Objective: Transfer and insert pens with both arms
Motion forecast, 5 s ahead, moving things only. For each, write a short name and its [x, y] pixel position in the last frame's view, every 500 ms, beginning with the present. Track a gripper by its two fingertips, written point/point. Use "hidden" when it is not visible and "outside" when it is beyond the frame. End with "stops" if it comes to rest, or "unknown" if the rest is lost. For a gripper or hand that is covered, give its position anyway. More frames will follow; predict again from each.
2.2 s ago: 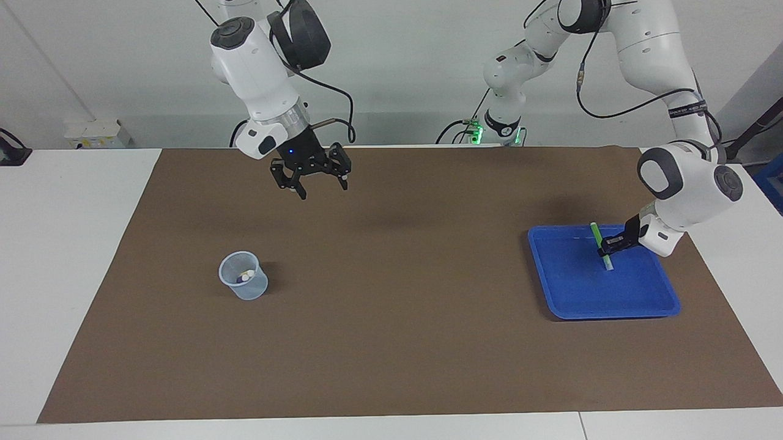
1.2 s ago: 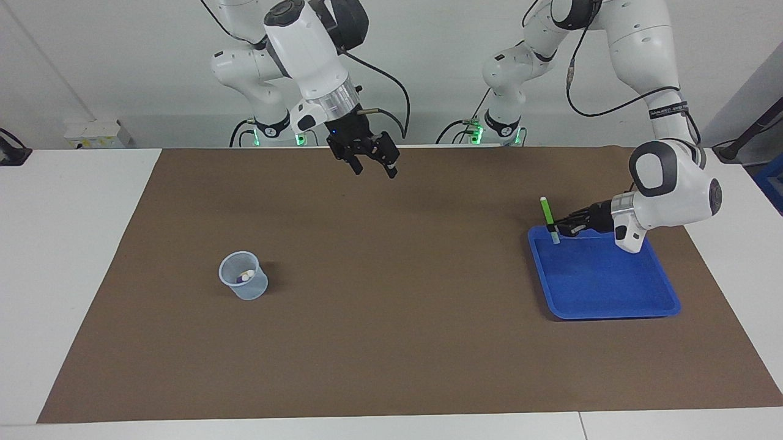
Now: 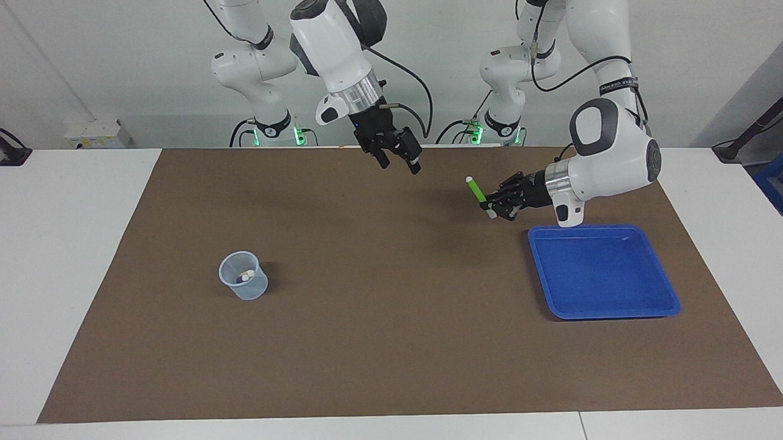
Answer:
green pen: [481, 197] [455, 195] [440, 193] [432, 192] [429, 192] [427, 192] [425, 192] [423, 193] [416, 198] [381, 205] [322, 216]
robot's left gripper: [483, 208]/[485, 203] [457, 204]/[458, 199] [443, 203]/[444, 197] [435, 202]/[436, 197] [433, 202]/[434, 196] [429, 201]/[430, 196] [428, 201]/[429, 195] [428, 201]/[429, 195] [435, 212]/[438, 186] [458, 216]/[471, 191] [502, 220]/[527, 206]
robot's right gripper: [389, 167]/[417, 172] [403, 172]/[432, 174] [404, 174]/[431, 174] [407, 175]/[429, 175] [408, 177]/[426, 176] [407, 180]/[422, 178] [412, 179]/[420, 178] [413, 179]/[420, 178] [405, 186]/[412, 185] [368, 197]/[376, 196] [315, 205]/[323, 204]

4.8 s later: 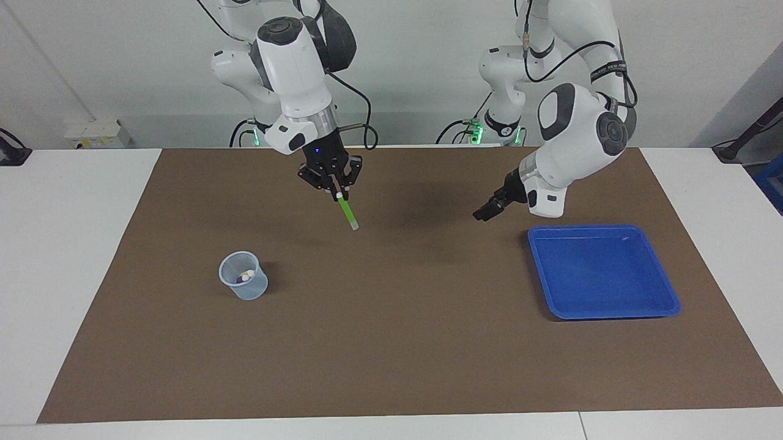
green pen: [347, 210] [287, 223] [248, 232] [230, 241] [233, 249] [242, 255] [248, 259] [249, 263] [252, 267] stops
robot's left gripper: [477, 218]/[497, 198] [534, 222]/[565, 217] [545, 225]/[576, 223] [569, 227]/[599, 222] [569, 215]/[603, 211] [585, 184]/[624, 179] [590, 170]/[631, 165] [602, 151]/[644, 146] stops
robot's right gripper: [338, 200]/[345, 199] [282, 212]/[290, 211] [242, 219]/[251, 218] [221, 229]/[229, 228] [227, 237]/[236, 235] [230, 245]/[238, 243] [241, 245]/[249, 244] [239, 246]/[249, 244] [223, 245]/[262, 239] [222, 244]/[263, 238] [208, 245]/[252, 240]

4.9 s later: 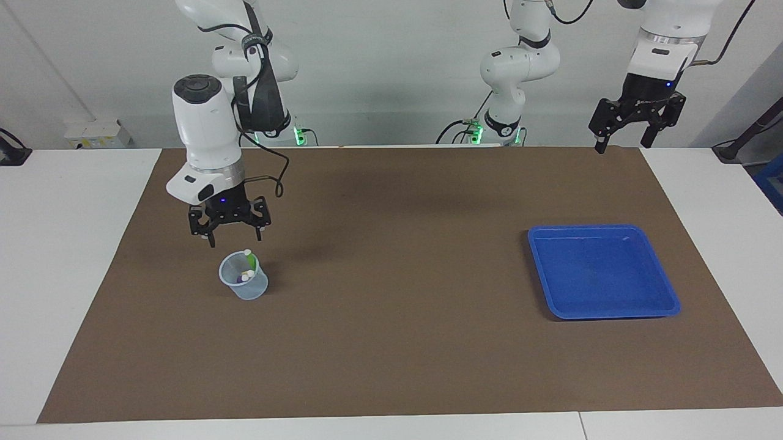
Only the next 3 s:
robot's right gripper: [215, 245]/[258, 239] [207, 238]/[250, 234] [198, 211]/[243, 206] [200, 177]/[244, 173] [204, 162]/[248, 157] [197, 161]/[241, 157] [197, 161]/[241, 156]

